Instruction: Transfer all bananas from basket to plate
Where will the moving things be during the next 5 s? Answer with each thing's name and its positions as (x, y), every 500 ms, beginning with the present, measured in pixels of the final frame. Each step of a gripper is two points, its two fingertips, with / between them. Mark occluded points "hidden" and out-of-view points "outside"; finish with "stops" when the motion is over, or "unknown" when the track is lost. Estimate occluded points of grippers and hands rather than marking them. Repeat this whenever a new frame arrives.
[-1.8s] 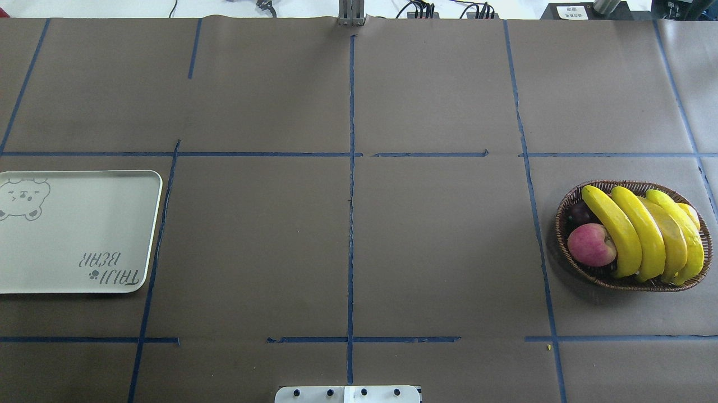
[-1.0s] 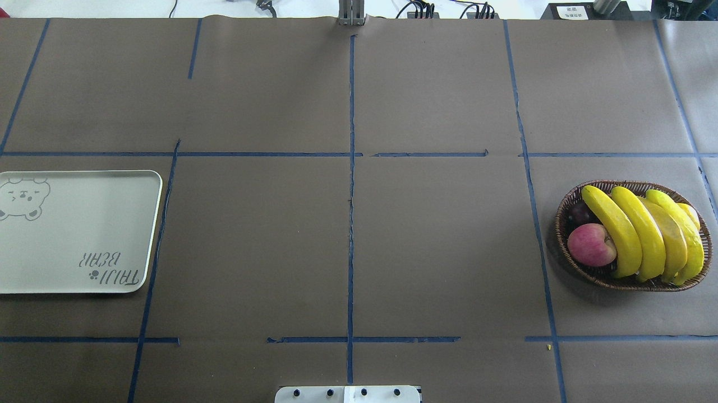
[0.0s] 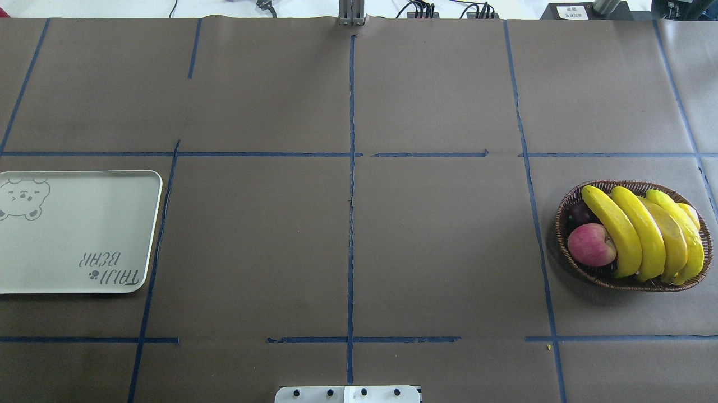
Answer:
robot's right gripper: outside outside outside outside (692, 212)/outside (667, 226)/(701, 219) (662, 235)/(693, 227) (660, 242)/(689, 234) (665, 246)/(692, 239) (668, 248)/(693, 241) (661, 245)/(685, 237)

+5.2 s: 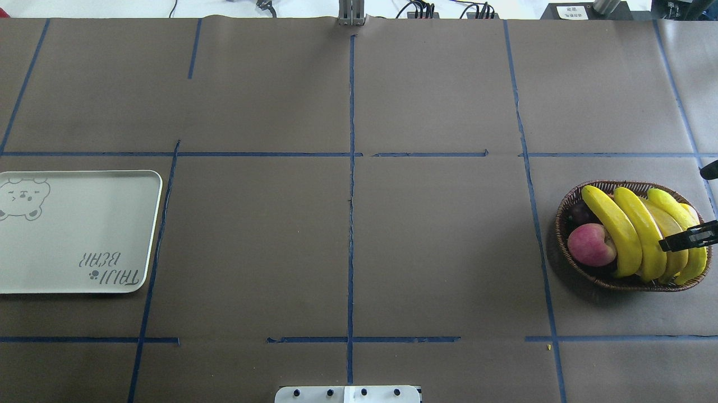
yellow banana: (644, 232) (644, 232) (644, 232) (644, 232) (644, 232) (645, 232) (646, 223) (649, 197) (652, 172) (578, 129) (445, 134)
robot's left gripper: outside outside outside outside outside outside outside outside outside outside outside/(6, 70)
robot's right gripper: (654, 241)/(679, 234) (645, 235)/(669, 228) (643, 235)/(665, 228) (642, 234)/(661, 228) (640, 238)/(659, 232) (641, 240)/(660, 234) (641, 239)/(658, 234) (651, 225)/(668, 220) (670, 186)/(685, 181) (577, 125)/(592, 126) (426, 130)/(444, 137)

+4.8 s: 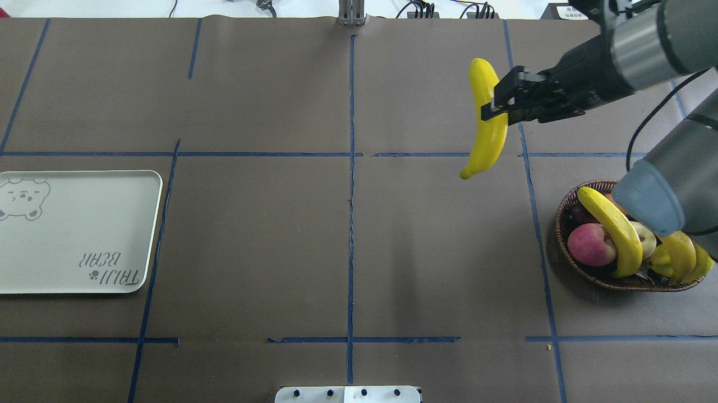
yellow banana: (487, 119) (385, 155) (352, 179) (328, 201) (312, 215) (310, 210) (287, 189) (151, 167) (78, 186) (16, 212) (13, 213)
robot's left gripper: outside (64, 92)/(97, 67) (195, 113)/(231, 84) (278, 165)/(319, 138) (315, 190)/(353, 168) (324, 180)/(339, 171) (301, 159)/(316, 149) (170, 140)/(184, 131) (54, 179)/(70, 174) (23, 192)/(39, 188) outside/(24, 191)
robot's right gripper: (481, 117)/(498, 122) (368, 164)/(387, 170) (319, 211)/(338, 215) (306, 218)/(327, 222) (305, 219)/(325, 222) (301, 218)/(326, 222) (295, 214)/(344, 223) (313, 195)/(361, 205) (361, 166)/(410, 179) (423, 148)/(472, 154) (440, 147)/(487, 151)

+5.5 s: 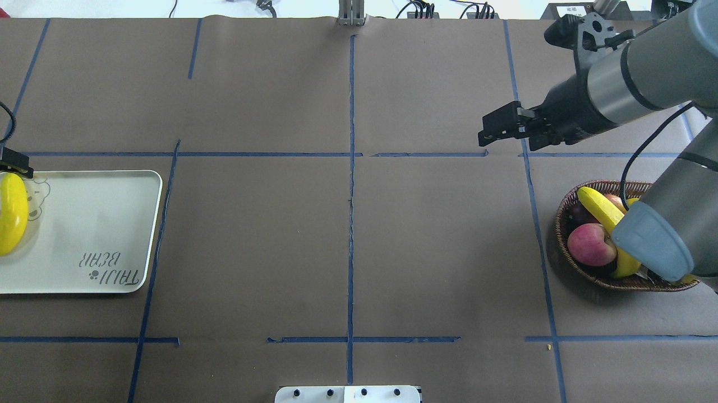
yellow banana: (616, 231) (616, 231) (616, 231) (616, 231) (616, 231) (616, 231) (617, 226) (631, 208) (623, 171) (550, 143) (462, 173)
robot's left gripper: outside/(27, 173) outside/(39, 146) (37, 161)/(89, 153) (60, 170)/(112, 161) (61, 169)/(113, 161) (61, 169)/(113, 161) (61, 169)/(113, 161) (61, 169)/(113, 161) (79, 167)/(130, 157) (167, 160)/(211, 142) (232, 149)/(270, 121)
robot's right gripper: (484, 142)/(530, 146) (576, 173)/(620, 170) (613, 206)/(655, 195) (601, 237)/(640, 224) (602, 244)/(641, 231) (606, 247)/(646, 234) (615, 247)/(636, 241) (639, 227)/(655, 223) (634, 195)/(648, 192) (513, 151)/(528, 153) (380, 200)/(398, 202)

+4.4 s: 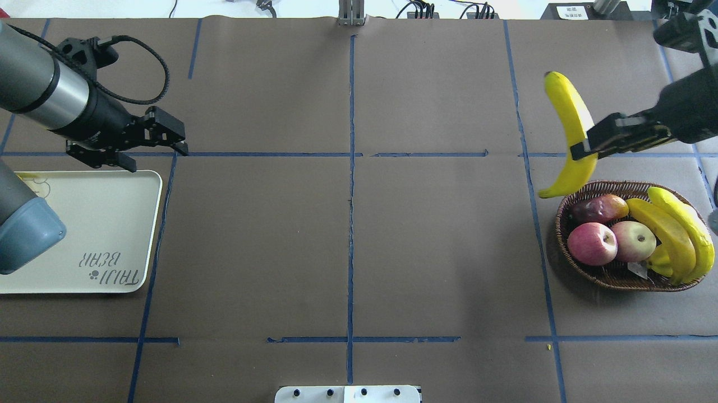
yellow banana: (573, 135) (485, 165) (396, 195) (348, 213) (347, 217) (346, 218) (260, 219) (167, 220) (74, 221) (52, 220) (49, 219)
robot's left gripper: (145, 164)/(193, 149) (214, 147)/(252, 121) (283, 163)/(323, 136) (319, 177)/(359, 152) (337, 195)/(370, 177) (349, 193)/(363, 185) (305, 172)/(319, 164) (159, 161)/(174, 156) (70, 202)/(86, 198) (42, 199)/(59, 195) (34, 182)/(80, 172)
robot's right gripper: (554, 153)/(569, 154) (403, 185)/(420, 187) (350, 228)/(368, 229) (341, 235)/(359, 236) (340, 235)/(358, 236) (331, 234)/(369, 235) (341, 227)/(391, 230) (403, 175)/(453, 186) (437, 162)/(487, 170) (441, 158)/(492, 166) (458, 151)/(508, 159)

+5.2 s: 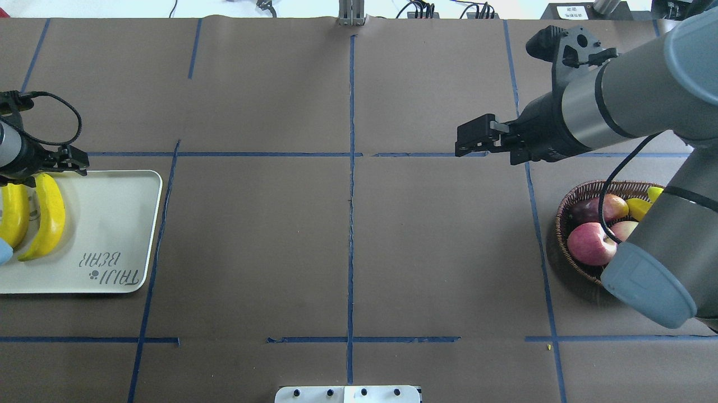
robot's left gripper: (47, 171)/(94, 159) (116, 157)/(159, 139) (181, 179)/(223, 158) (205, 187)/(246, 166) stops
robot's right gripper: (492, 156)/(541, 159) (617, 182)/(663, 174) (694, 217)/outside (714, 232)/outside (708, 238)/outside (704, 236)/outside (699, 234)/outside (696, 236)/outside (694, 238)/outside (691, 240)/outside (691, 242)/(714, 242)

